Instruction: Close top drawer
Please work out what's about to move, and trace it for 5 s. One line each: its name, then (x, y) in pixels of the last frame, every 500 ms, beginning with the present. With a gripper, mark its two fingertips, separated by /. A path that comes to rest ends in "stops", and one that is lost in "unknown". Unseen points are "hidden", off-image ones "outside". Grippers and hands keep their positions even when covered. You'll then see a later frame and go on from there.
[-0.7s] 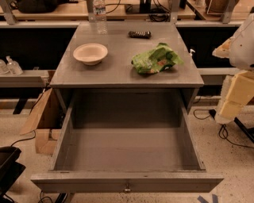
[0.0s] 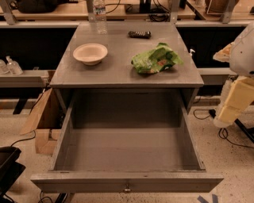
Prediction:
gray wooden drawer: (127, 140) (127, 140) (127, 140) (127, 140) (127, 140) (127, 140) (127, 140) (127, 140) (127, 136) (127, 132) (127, 126)
gripper with yellow fingers: (214, 58)/(218, 125) (208, 97)/(205, 139) (205, 140)/(202, 153) (202, 155)/(202, 162) (199, 168)/(199, 174) (196, 182)/(196, 187) (192, 195)/(192, 201) (180, 198)/(180, 201) (172, 189)/(172, 194) (167, 182)/(168, 187) (162, 171)/(163, 177)

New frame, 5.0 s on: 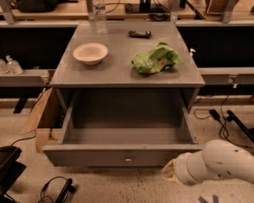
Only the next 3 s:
gray wooden drawer: (127, 126) (127, 121) (127, 119) (127, 117) (127, 113) (127, 112) (127, 108)
gripper with yellow fingers: (162, 171)/(163, 177) (159, 162)/(160, 167) (159, 156)/(159, 160) (160, 152)/(160, 156) (162, 148)/(162, 152) (164, 139)/(165, 143) (167, 130)/(168, 134)

